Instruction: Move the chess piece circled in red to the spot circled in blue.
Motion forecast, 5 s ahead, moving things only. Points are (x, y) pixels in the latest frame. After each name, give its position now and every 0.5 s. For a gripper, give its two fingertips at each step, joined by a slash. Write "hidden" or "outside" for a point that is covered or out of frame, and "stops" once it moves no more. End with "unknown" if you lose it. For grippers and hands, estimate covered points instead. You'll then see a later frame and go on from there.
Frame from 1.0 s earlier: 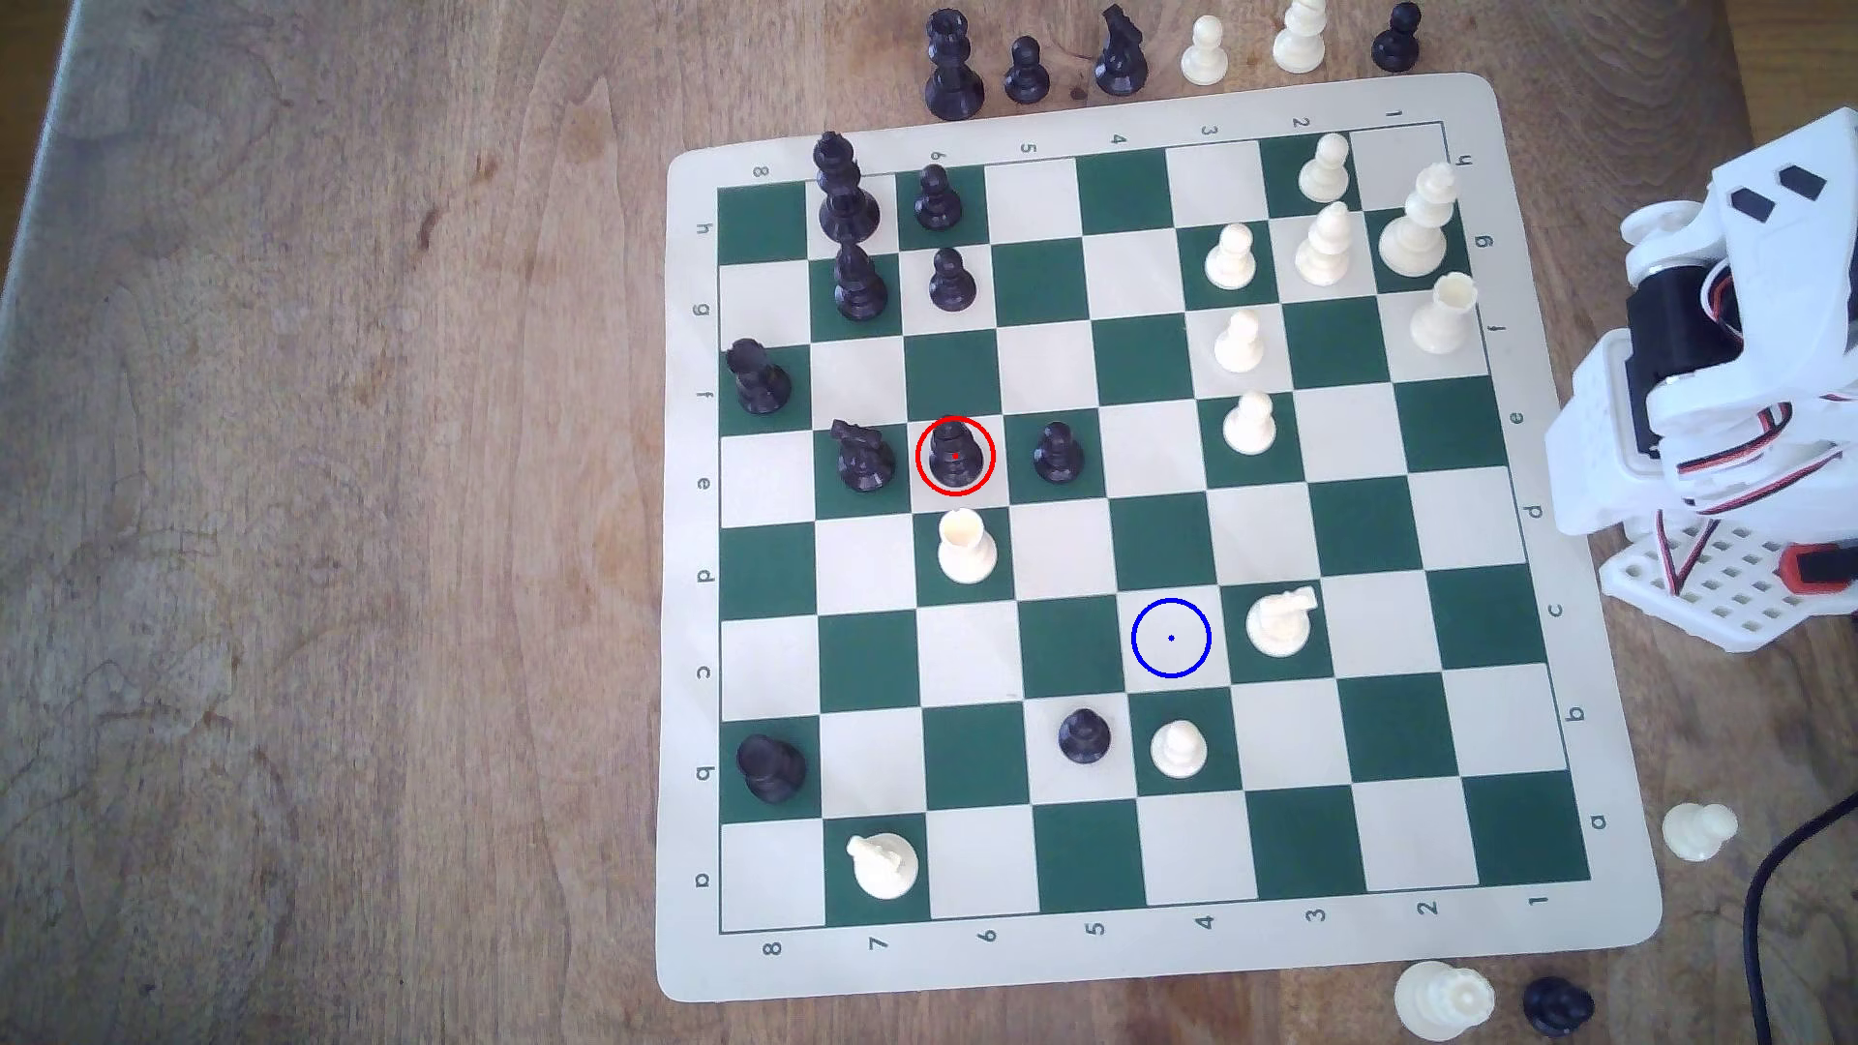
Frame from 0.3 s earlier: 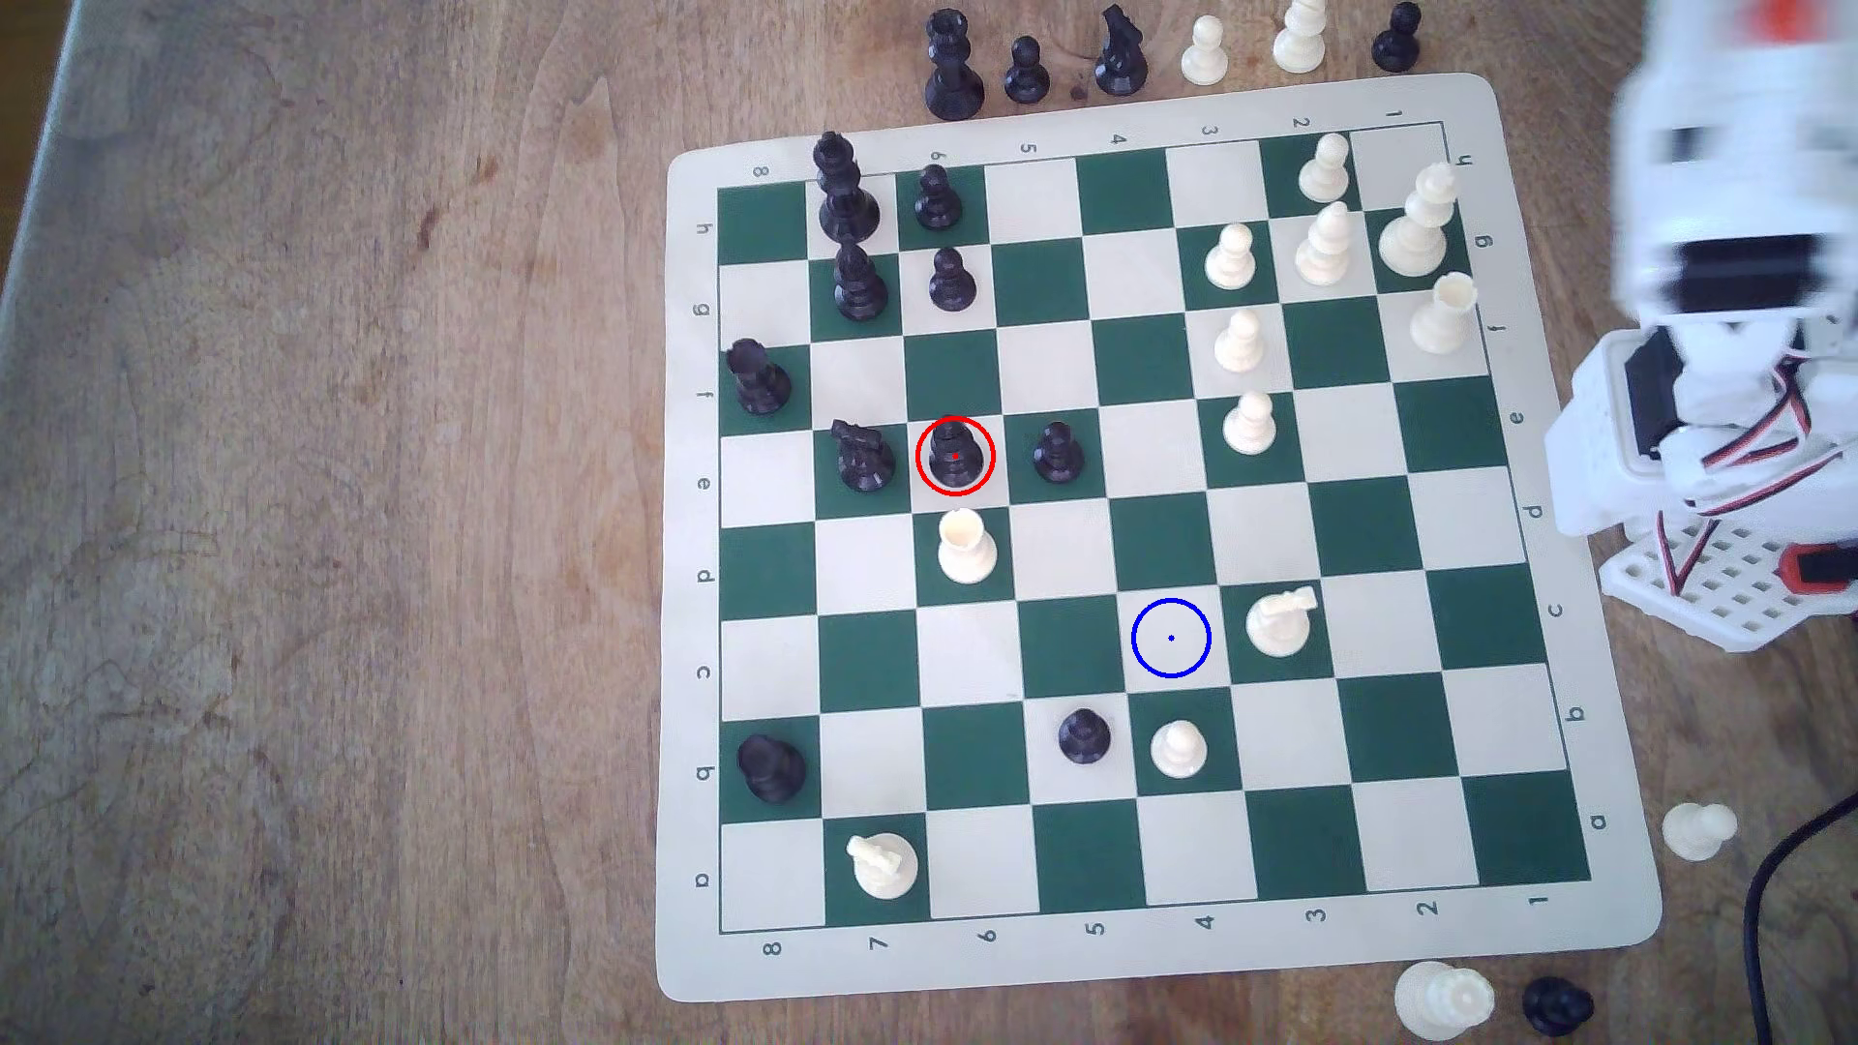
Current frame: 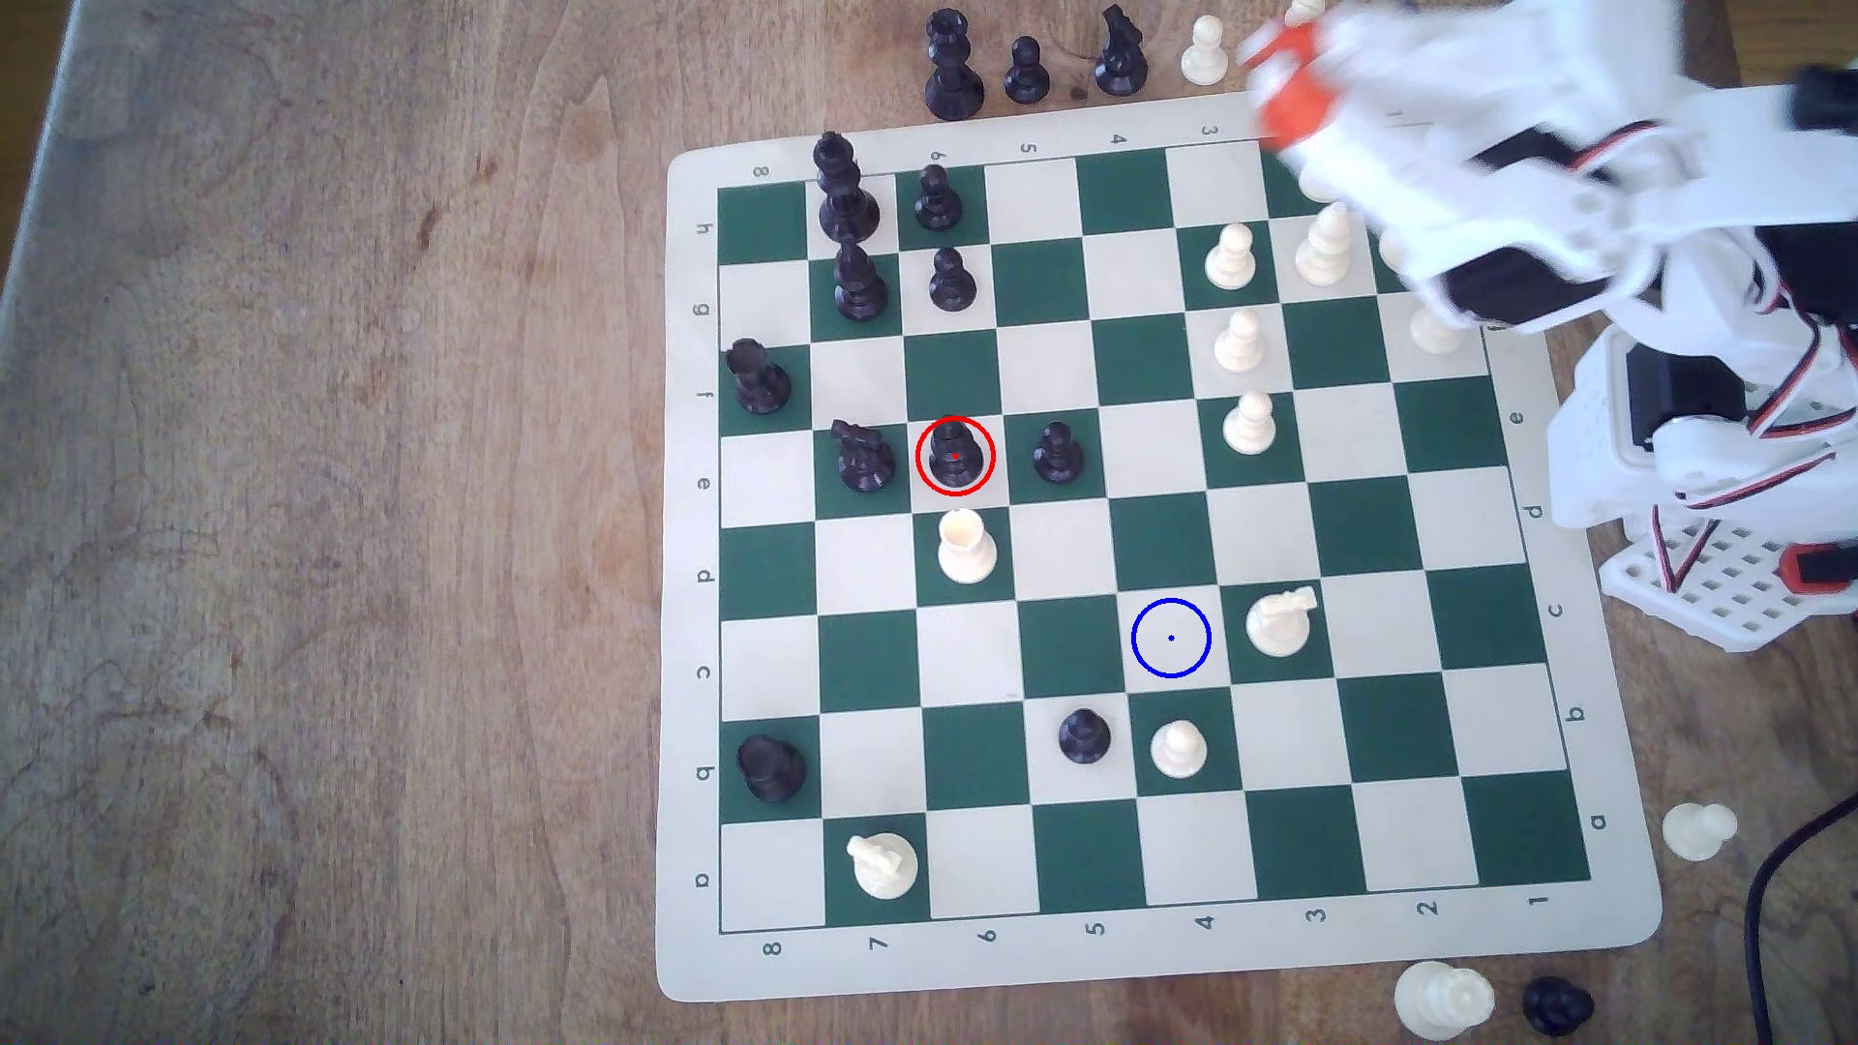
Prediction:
black chess bishop: (955, 456) (955, 456) (955, 456) (955, 456) (955, 456) (955, 456) (955, 456) hidden hidden (986, 438) (1116, 557)
gripper: (1210, 128)/(1211, 128) (1230, 288)/(1229, 280) (1124, 314)/(1124, 300) (989, 362)/(991, 355) (941, 416)/(953, 377) (945, 425)/(960, 376) (932, 437)/(946, 389) (938, 463)/(947, 429) (935, 466)/(940, 448) (955, 426)/(958, 406) (1134, 578)/(1130, 556)

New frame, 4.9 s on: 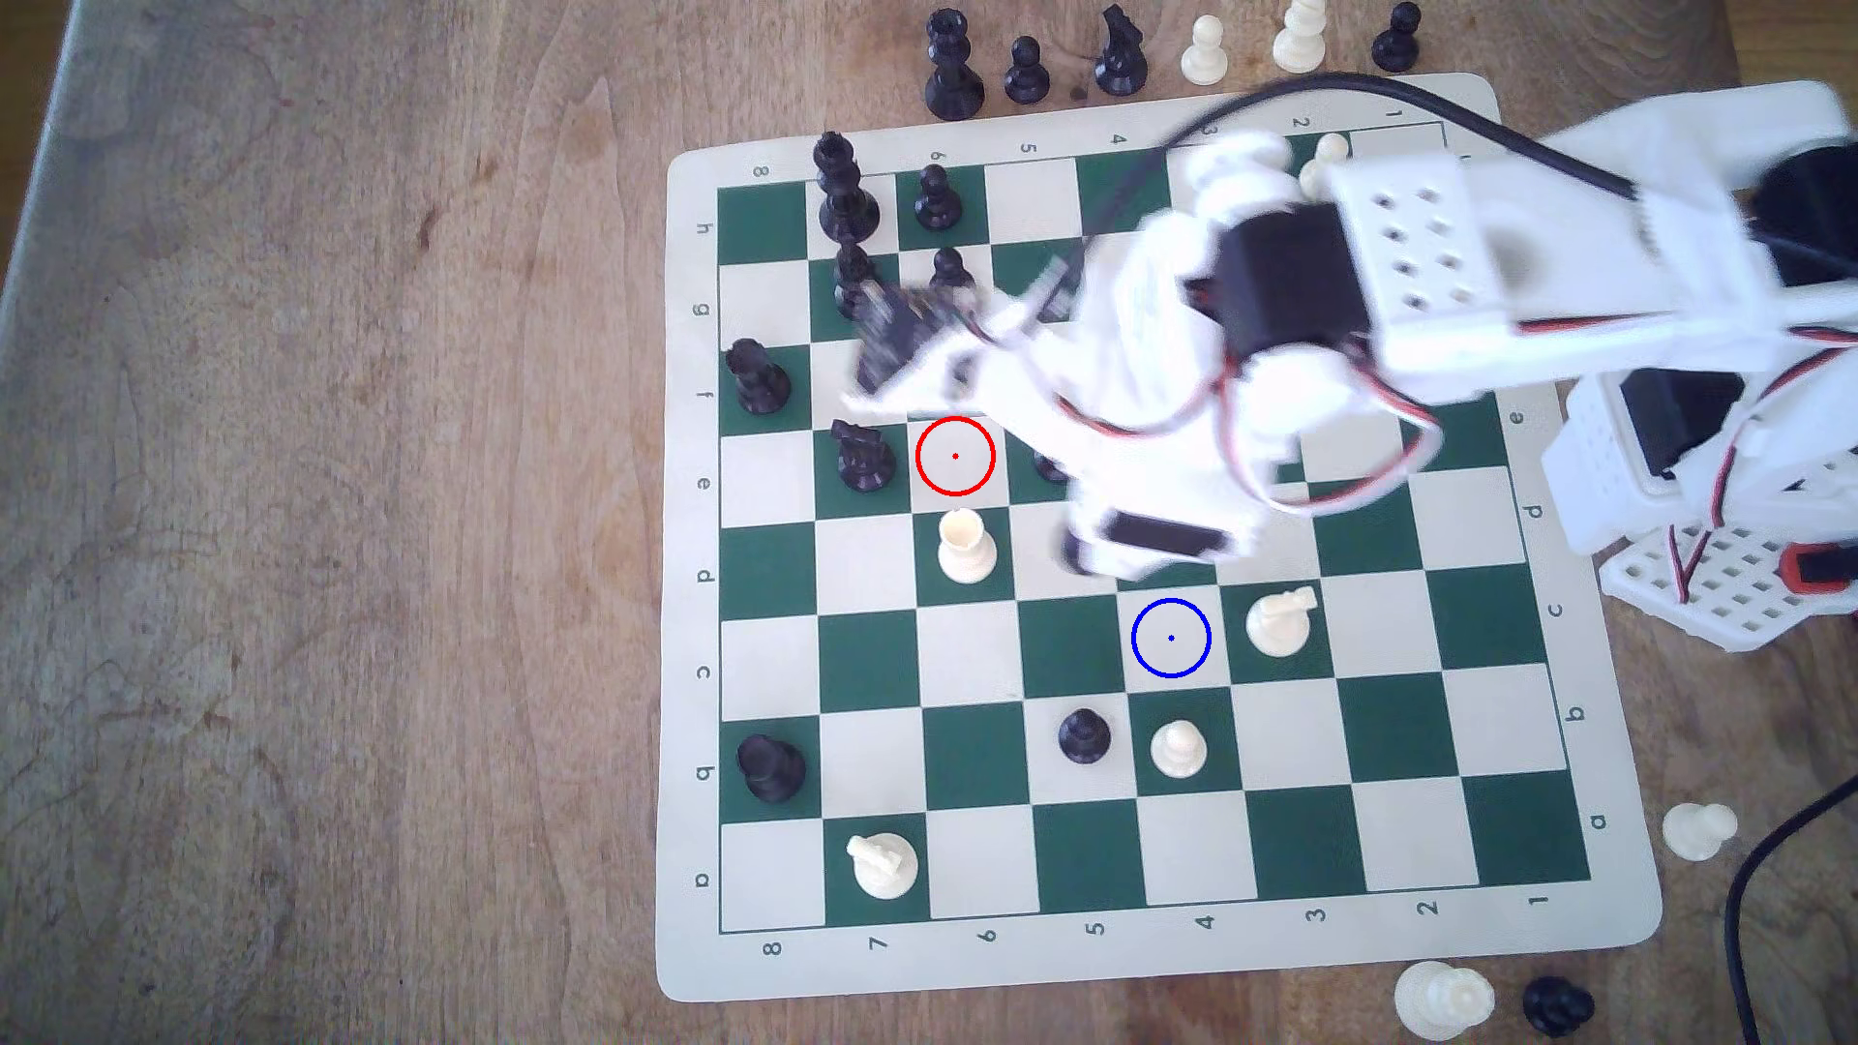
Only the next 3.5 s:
black chess bishop: (1097, 540) (1190, 627) (1176, 631) stops
gripper: (1096, 551)/(1093, 528) (1201, 646)/(1195, 624) (1178, 657)/(1172, 636) (1177, 661)/(1171, 641) (1171, 654)/(1166, 634) (1168, 637)/(1151, 568) (1210, 605)/(1183, 506) (1320, 562)/(1286, 462)

